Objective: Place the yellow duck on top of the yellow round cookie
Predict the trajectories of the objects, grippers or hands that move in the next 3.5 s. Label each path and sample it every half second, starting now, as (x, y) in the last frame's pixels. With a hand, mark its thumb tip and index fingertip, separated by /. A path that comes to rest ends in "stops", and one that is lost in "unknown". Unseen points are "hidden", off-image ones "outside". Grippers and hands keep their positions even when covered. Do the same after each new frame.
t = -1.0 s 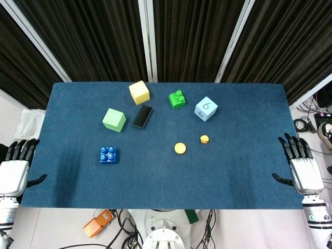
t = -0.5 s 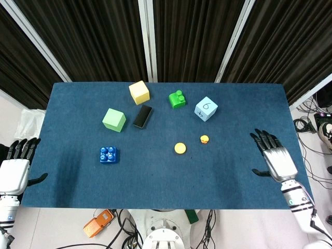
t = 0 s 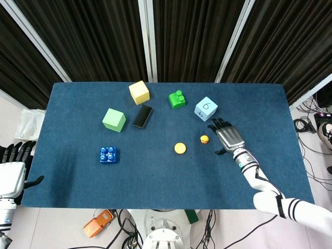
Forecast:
small yellow duck: (204, 139) (204, 139) (204, 139) (192, 142) (184, 145) (180, 147) stops
left robot hand: (44, 176)/(35, 142) (41, 177)/(33, 143) (40, 178)/(31, 144) (40, 178)/(31, 144) (40, 179)/(30, 145) (39, 180)/(29, 145) (40, 179)/(30, 144) (42, 176)/(33, 142)
right robot hand: (215, 152)/(208, 126) (206, 146)/(203, 130) (203, 144)/(202, 134) (192, 147)/(190, 138) (184, 150)/(181, 140) (182, 151)/(176, 137) (203, 146)/(196, 124) (234, 142)/(231, 114)

